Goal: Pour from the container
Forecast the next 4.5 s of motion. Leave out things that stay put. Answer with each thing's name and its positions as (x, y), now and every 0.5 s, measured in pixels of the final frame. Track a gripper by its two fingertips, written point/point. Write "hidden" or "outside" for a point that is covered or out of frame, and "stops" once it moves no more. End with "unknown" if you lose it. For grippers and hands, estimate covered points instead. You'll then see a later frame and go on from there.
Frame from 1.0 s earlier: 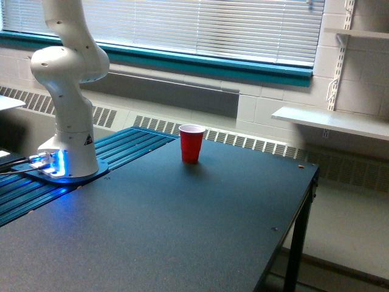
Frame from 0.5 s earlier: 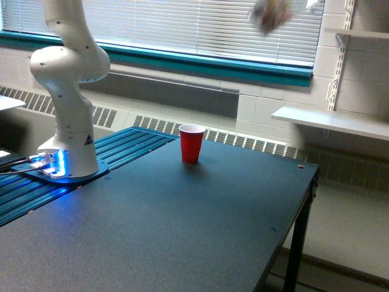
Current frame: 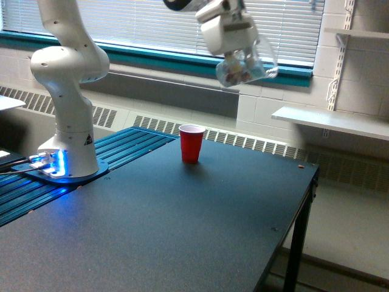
clear jar with snacks: (247, 63) (233, 74) (219, 74) (204, 74) (191, 76) (183, 83) (175, 90) (174, 97) (175, 104) (176, 111)
gripper: (244, 73)/(245, 72) (231, 82)/(232, 81) (219, 86)/(220, 85) (200, 83)/(201, 81) (190, 79)/(191, 78) (176, 90)/(177, 89) (171, 94)/(172, 92) (170, 103)/(171, 102) (169, 114)/(171, 113) (172, 114)/(173, 113)

